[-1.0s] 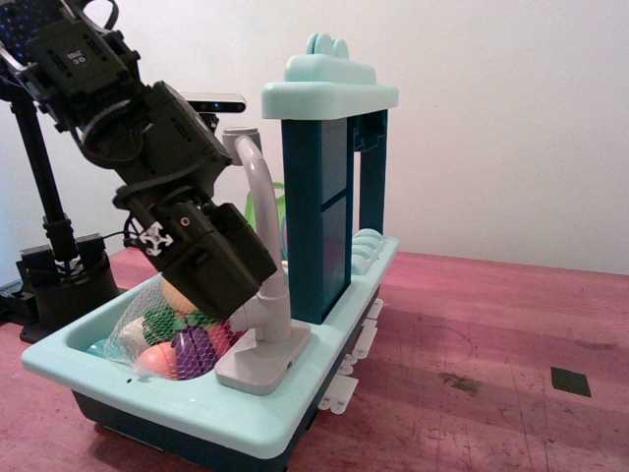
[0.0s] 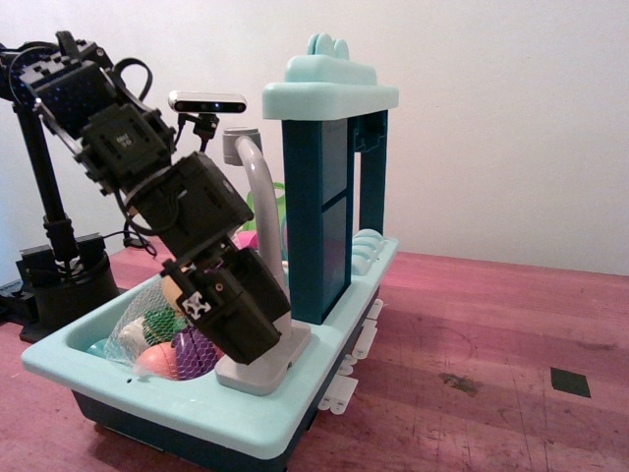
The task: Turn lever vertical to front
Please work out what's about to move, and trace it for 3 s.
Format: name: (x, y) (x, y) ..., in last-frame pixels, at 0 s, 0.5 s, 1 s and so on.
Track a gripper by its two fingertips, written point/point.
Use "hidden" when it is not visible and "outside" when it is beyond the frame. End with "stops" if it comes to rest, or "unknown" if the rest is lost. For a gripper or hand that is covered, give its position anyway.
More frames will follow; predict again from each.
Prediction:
black robot gripper: (262, 353)/(284, 311) (257, 348)/(278, 309) (251, 343)/(271, 308) (236, 325)/(256, 295) (222, 320)/(247, 292) (210, 318)/(233, 293) (214, 323)/(233, 295)

